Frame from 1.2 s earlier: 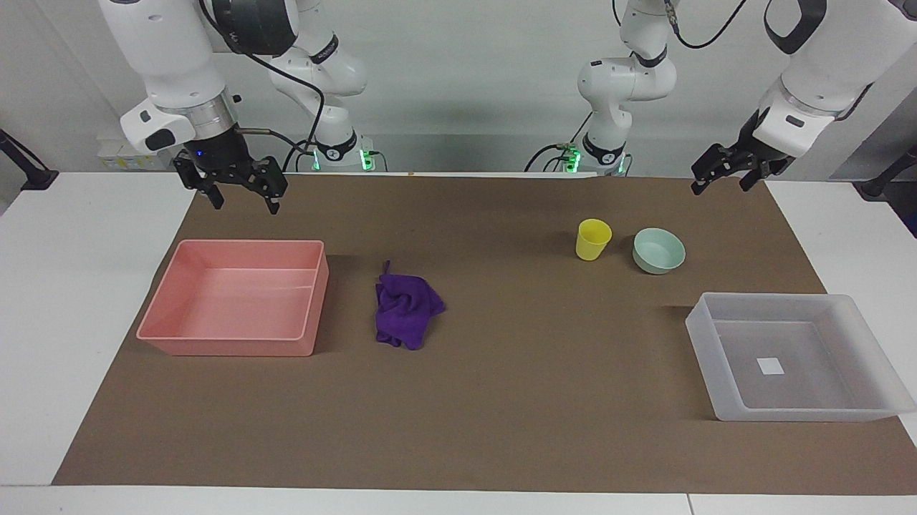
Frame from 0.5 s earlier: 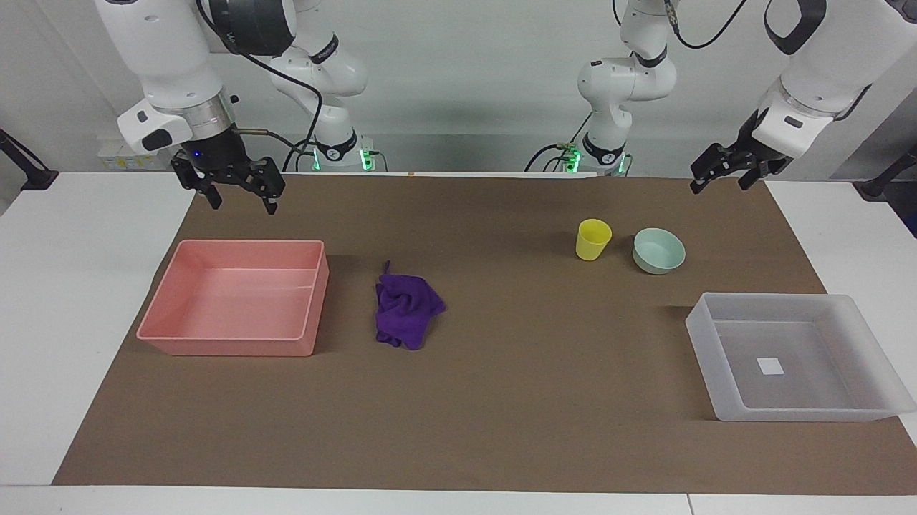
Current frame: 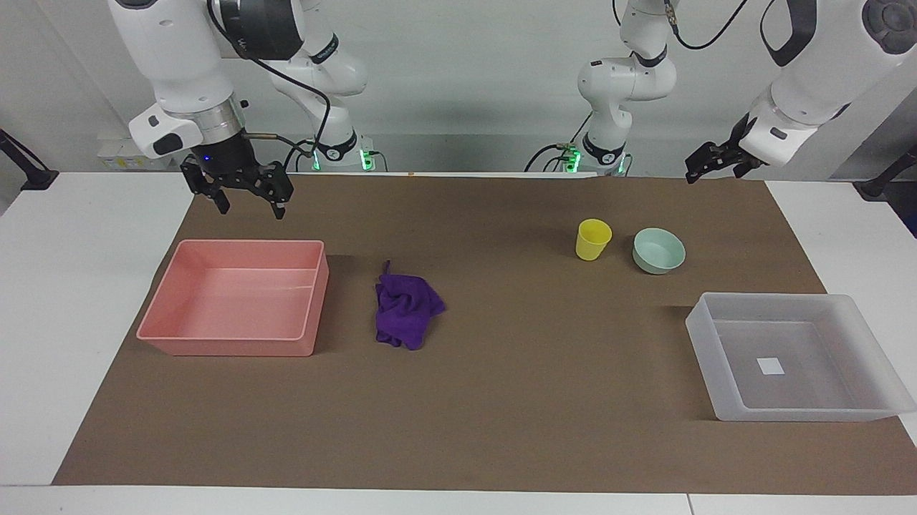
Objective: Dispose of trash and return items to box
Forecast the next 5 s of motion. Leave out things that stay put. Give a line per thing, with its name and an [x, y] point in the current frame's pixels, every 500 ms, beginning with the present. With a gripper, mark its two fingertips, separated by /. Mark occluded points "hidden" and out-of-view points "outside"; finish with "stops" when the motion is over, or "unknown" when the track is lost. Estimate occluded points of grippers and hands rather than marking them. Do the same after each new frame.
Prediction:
purple cloth: [408, 309] [408, 309] [408, 309] [408, 309] [408, 311] [408, 313] [398, 307] [383, 297] [329, 266] [274, 266] [272, 279]
pale green bowl: [659, 250] [659, 250] [659, 250] [659, 250] [657, 247] [697, 235] [740, 283] [778, 345] [771, 353] stops
robot's left gripper: [691, 180]/[735, 174] [685, 206]/[726, 200] [679, 236]/[713, 234] [659, 249]/[685, 247] [667, 251]/[668, 251] [706, 236]/[707, 236] [807, 284]/[808, 284] [793, 341]/[794, 341] [786, 347]/[804, 342] [747, 293]/[787, 291] [650, 224]/[689, 229]
robot's right gripper: [228, 210]/[279, 215] [268, 251]/[316, 256] [339, 285]/[382, 288] [362, 310]/[403, 312] [380, 318]/[418, 320] [395, 322]/[424, 324] [407, 323]/[410, 324] [376, 300]/[379, 301] [320, 265]/[323, 266] [265, 264]/[267, 265] [263, 280]/[266, 281]

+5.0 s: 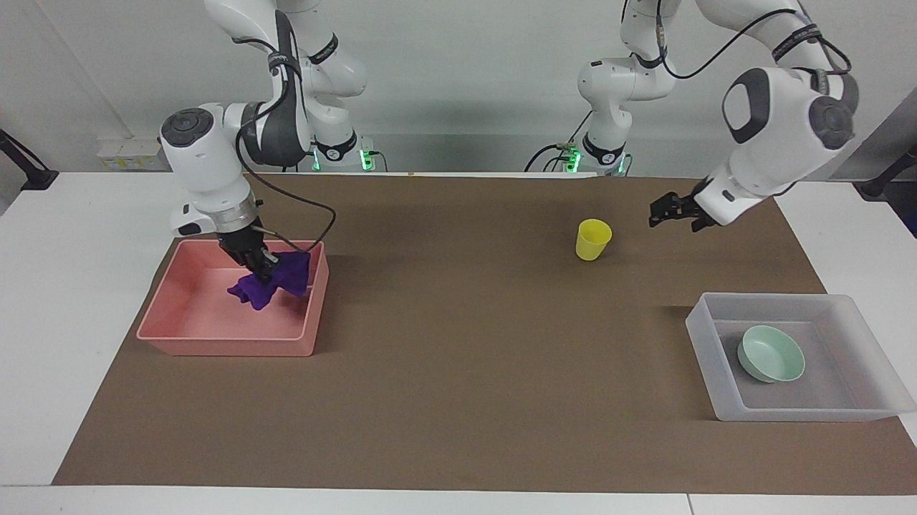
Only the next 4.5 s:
purple cloth: [272, 279] [259, 285] [266, 303] stops
yellow cup: [593, 239] [593, 239] [594, 238] [624, 232] [741, 255] [771, 314] [777, 359] stops
robot's left gripper: [652, 224]/[691, 229] [597, 232]/[631, 238] [604, 240]/[609, 241] [630, 237]/[632, 237] [756, 243]/[758, 243] [795, 327]/[798, 327] [792, 354]/[795, 354] [788, 353]/[814, 351] [768, 290]/[814, 285] [698, 231]/[750, 228]
robot's right gripper: [263, 280]/[266, 281] [246, 277]/[258, 281] [241, 256]/[282, 266] [250, 220]/[296, 228] [241, 211]/[289, 218] stops

